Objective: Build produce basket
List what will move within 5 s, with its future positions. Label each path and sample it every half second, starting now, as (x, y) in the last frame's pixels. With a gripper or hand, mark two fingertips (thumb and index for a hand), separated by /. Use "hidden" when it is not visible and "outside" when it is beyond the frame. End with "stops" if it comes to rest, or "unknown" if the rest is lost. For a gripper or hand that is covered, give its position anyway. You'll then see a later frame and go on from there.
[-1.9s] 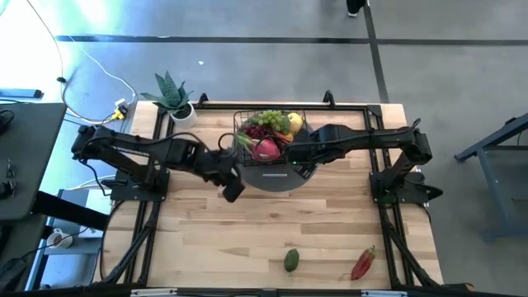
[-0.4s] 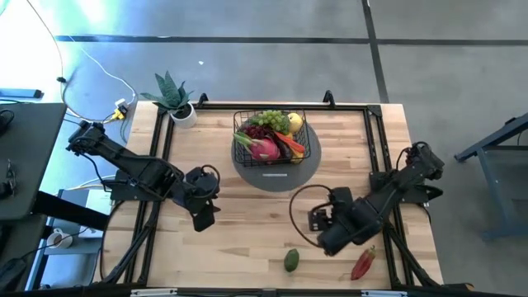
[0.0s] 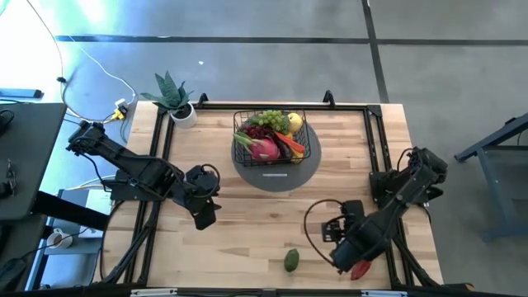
red chili pepper: (363, 264) (363, 264) (363, 264) (363, 264) (363, 264) (363, 264) (362, 265) (359, 265) (342, 261) (310, 242) (292, 200)
robot's right gripper: (338, 227)/(355, 226) (355, 225)/(372, 223) (361, 231)/(374, 222) (371, 258)/(370, 242) (379, 265)/(370, 249) (375, 264)/(366, 249) (371, 264)/(362, 250) (369, 262)/(367, 257) (354, 265)/(354, 260) (319, 250)/(320, 246) (299, 218)/(301, 214)

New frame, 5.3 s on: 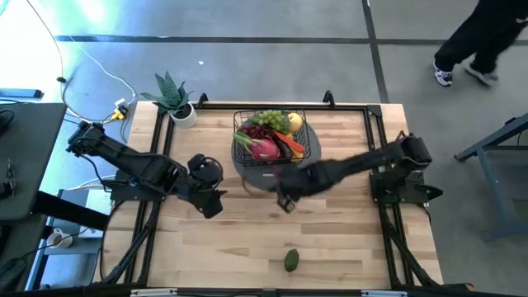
red chili pepper: (280, 176) (282, 147) (283, 138) (284, 140) stops
robot's left gripper: (223, 181)/(227, 192) (225, 159)/(230, 169) (225, 141)/(232, 149) (225, 139)/(232, 147) (227, 150)/(234, 158) (222, 158)/(227, 168) (219, 168)/(223, 178) (216, 182)/(220, 192) (215, 187)/(218, 197) (211, 194)/(214, 205) (210, 197)/(212, 208)
robot's right gripper: (290, 193)/(293, 189) (287, 151)/(290, 148) (291, 148)/(293, 145) (289, 152)/(294, 144) (288, 149)/(295, 141) (288, 173)/(296, 166) (292, 206)/(302, 199) (297, 222)/(308, 216) (301, 234)/(312, 225) (297, 245)/(312, 241) (287, 257)/(302, 256)

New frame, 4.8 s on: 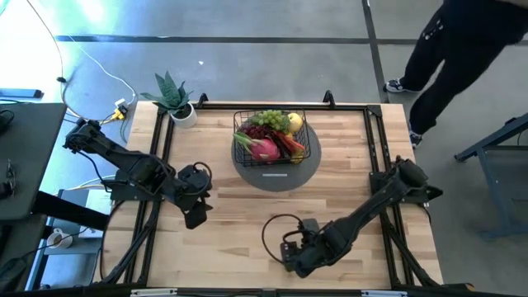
green avocado: (291, 260) hidden hidden hidden hidden hidden hidden (296, 133) (297, 135) stops
human hand: outside (501, 4)/(505, 15) (511, 10)/(516, 21) outside outside (482, 35)/(483, 45) outside outside (332, 1)/(337, 5) outside (230, 7)/(237, 13)
robot's left gripper: (210, 197)/(212, 208) (210, 197)/(212, 208) (210, 197)/(212, 208) (211, 196)/(211, 208) (213, 192)/(213, 204) (220, 177)/(220, 190) (223, 147)/(226, 158) (220, 134)/(225, 144) (219, 130)/(225, 140) (218, 134)/(224, 143) (207, 142)/(210, 151)
robot's right gripper: (293, 253)/(308, 251) (286, 259)/(301, 259) (284, 261)/(298, 262) (285, 261)/(294, 261) (269, 231)/(277, 230) (272, 181)/(280, 179) (285, 139)/(292, 135) (292, 136)/(298, 131) (292, 139)/(301, 130) (291, 135)/(302, 126) (274, 125)/(283, 114)

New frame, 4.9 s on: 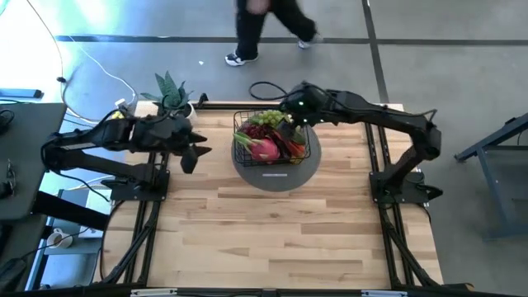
human hand: (248, 7)/(255, 13) (156, 6)/(163, 11) (85, 33)/(91, 41) outside (8, 78)/(12, 86) outside outside outside outside outside (2, 270)/(15, 269)
robot's left gripper: (208, 139)/(212, 148) (201, 154)/(202, 163) (193, 157)/(192, 166) (206, 166)/(204, 175) (209, 169)/(208, 177) stops
robot's right gripper: (277, 125)/(287, 115) (271, 130)/(277, 116) (282, 132)/(287, 118) (313, 123)/(316, 106) (344, 136)/(346, 120) (341, 157)/(342, 142) (335, 165)/(337, 151) (331, 166)/(335, 153) stops

